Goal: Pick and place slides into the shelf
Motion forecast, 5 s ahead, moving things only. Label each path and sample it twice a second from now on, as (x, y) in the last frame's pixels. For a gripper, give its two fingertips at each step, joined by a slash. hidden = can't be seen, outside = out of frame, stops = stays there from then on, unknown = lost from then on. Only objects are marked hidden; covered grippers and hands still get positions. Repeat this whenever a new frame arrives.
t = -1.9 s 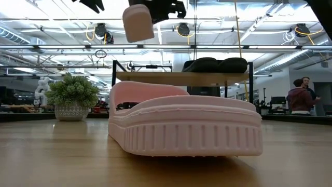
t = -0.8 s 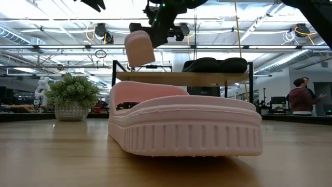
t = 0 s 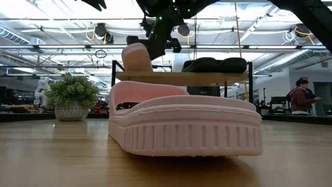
pink slide sandal: (137, 59) (139, 60) (136, 59) (133, 62) (133, 64) (133, 65) (135, 64) (137, 64) (138, 65) stops
wooden shelf with black frame: (182, 84) (182, 84) (181, 84) (175, 84) stops
robot's right gripper: (149, 59)/(149, 59) (151, 60)/(151, 60) (149, 61)/(149, 61) (145, 66)/(147, 67) (139, 63)/(147, 64) (138, 63)/(148, 65) (139, 62)/(150, 64) (137, 57)/(149, 60) (138, 55)/(150, 58) (152, 56)/(161, 58) (155, 58)/(156, 59)

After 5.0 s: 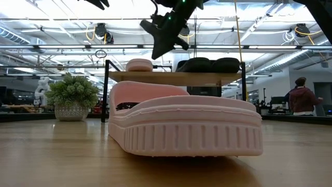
pink slide sandal: (139, 66) (137, 65) (137, 66) (138, 66) (138, 66) (138, 66) (138, 66) (138, 66) (138, 66) (135, 66) (132, 66)
robot's right gripper: (155, 58)/(156, 59) (152, 67)/(152, 67) (151, 66)/(151, 66) (154, 65)/(154, 65) (154, 68)/(154, 68) (152, 68)/(152, 68) (153, 68)/(153, 68) (154, 66)/(154, 66) (152, 64)/(152, 64) (151, 68)/(151, 68) (145, 66)/(145, 66)

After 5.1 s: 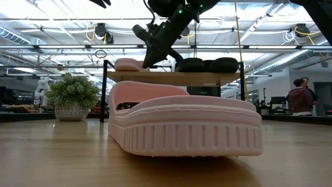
robot's left gripper: (107, 9)/(111, 7) (107, 9)/(111, 7) (107, 9)/(111, 7) (107, 9)/(111, 7) (107, 9)/(111, 6) (107, 9)/(111, 6) (107, 9)/(111, 7) (107, 9)/(111, 7) (116, 8)/(119, 5) (134, 44)/(137, 42) (134, 55)/(136, 54)
robot's right gripper: (145, 66)/(145, 66) (151, 63)/(151, 63) (153, 63)/(153, 63) (149, 61)/(149, 61) (148, 61)/(148, 61) (151, 63)/(151, 63) (149, 64)/(149, 64) (147, 63)/(147, 63) (155, 24)/(155, 24) outside outside

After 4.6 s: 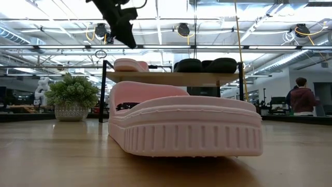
pink slide sandal: (131, 65) (131, 65) (131, 65) (131, 65) (130, 65) (130, 65) (131, 65) (132, 63) (134, 61) (135, 59) (133, 58)
robot's left gripper: (134, 48)/(137, 47) (133, 56)/(135, 54) (130, 58)/(135, 54) (132, 59)/(136, 59) (128, 67)/(132, 71) (131, 73)/(132, 74) (134, 73)/(134, 73) (138, 58)/(138, 58) (132, 60)/(132, 60) (129, 70)/(129, 70) (127, 65)/(127, 65)

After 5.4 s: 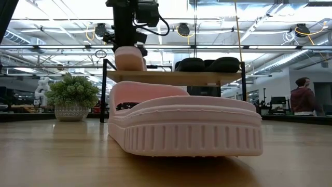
pink slide sandal: (130, 60) (128, 61) (126, 63) stops
robot's left gripper: (125, 70)/(125, 70) (122, 71)/(125, 73) (120, 60)/(127, 63) (127, 43)/(135, 42) (132, 19)/(135, 12) (131, 23)/(129, 7) (168, 28)/(182, 3) (147, 48)/(162, 28) (135, 65)/(143, 53) (149, 66)/(156, 51) (142, 90)/(150, 76)

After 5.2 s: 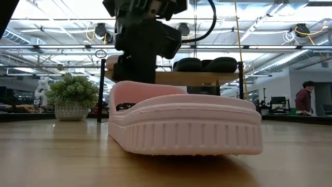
pink slide sandal: (182, 121) (182, 121) (188, 124) (214, 135) (207, 130) (201, 124) (206, 108) (186, 0) (150, 15) (150, 13) hidden
robot's left gripper: (140, 97)/(148, 83) (144, 97)/(153, 86) (138, 104)/(145, 92) (151, 97)/(159, 74) (140, 80)/(147, 48) (141, 63)/(143, 45) (156, 15)/(156, 14) outside outside outside outside

